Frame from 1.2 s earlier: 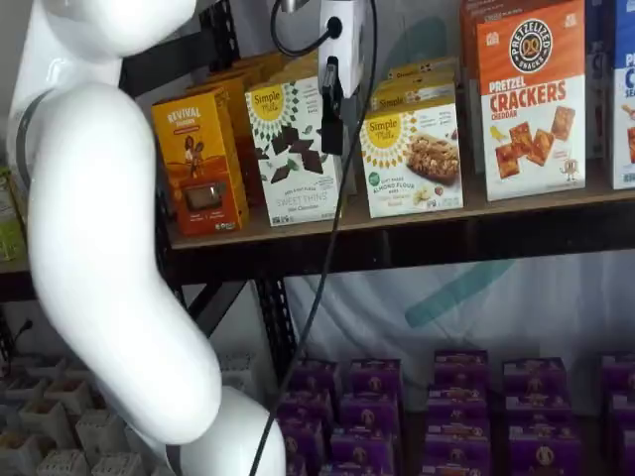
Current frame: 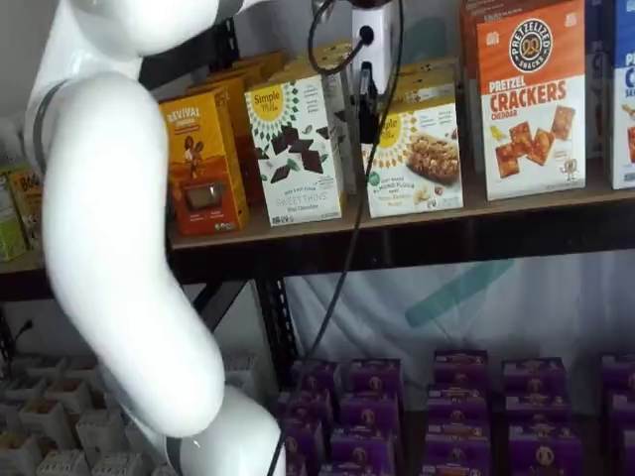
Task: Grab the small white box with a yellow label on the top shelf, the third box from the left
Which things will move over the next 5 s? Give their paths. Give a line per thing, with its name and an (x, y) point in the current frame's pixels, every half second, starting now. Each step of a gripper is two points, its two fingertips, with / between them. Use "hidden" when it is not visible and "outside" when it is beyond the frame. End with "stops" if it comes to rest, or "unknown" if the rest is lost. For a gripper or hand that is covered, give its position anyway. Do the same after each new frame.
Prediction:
small white and yellow almond flour bar box: (411, 159) (410, 159) (410, 159) (409, 159) (409, 159) (409, 159) (409, 160) (400, 164) (377, 177) (349, 199) (330, 212)
gripper: (371, 141)/(380, 104) (383, 147)/(391, 118) (384, 147)/(392, 121) (383, 148)/(390, 126) (380, 149)/(386, 131) (381, 148)/(385, 133) (383, 146)/(386, 134) (374, 146)/(378, 136) (346, 155)/(351, 146) (312, 182)/(319, 173) (290, 197)/(297, 187)

